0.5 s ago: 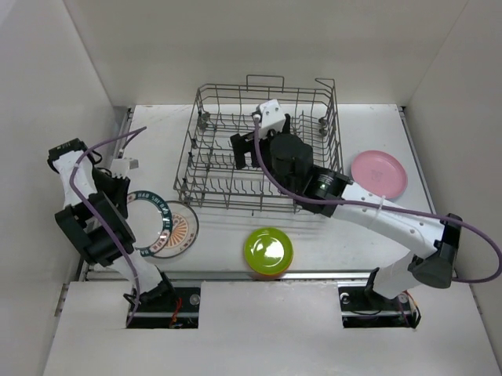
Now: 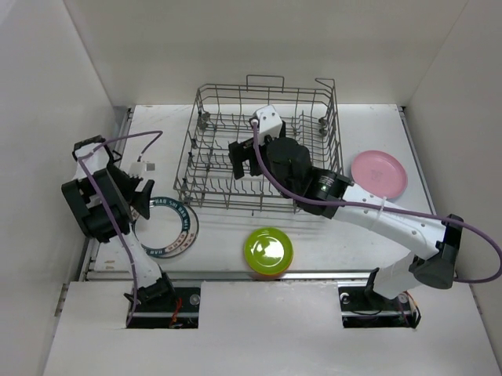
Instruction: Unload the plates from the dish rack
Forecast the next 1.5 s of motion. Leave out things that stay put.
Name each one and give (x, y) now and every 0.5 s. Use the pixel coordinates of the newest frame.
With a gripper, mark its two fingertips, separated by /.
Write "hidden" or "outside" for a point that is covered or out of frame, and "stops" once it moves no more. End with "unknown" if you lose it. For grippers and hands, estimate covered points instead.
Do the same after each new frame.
robot's left gripper: (132, 215)/(149, 218) (136, 209)/(153, 214) (98, 183)/(128, 178) (78, 184)/(111, 171)
robot's right gripper: (230, 153)/(259, 139) (235, 151)/(265, 139) (388, 115)/(419, 136) (448, 148)/(478, 177)

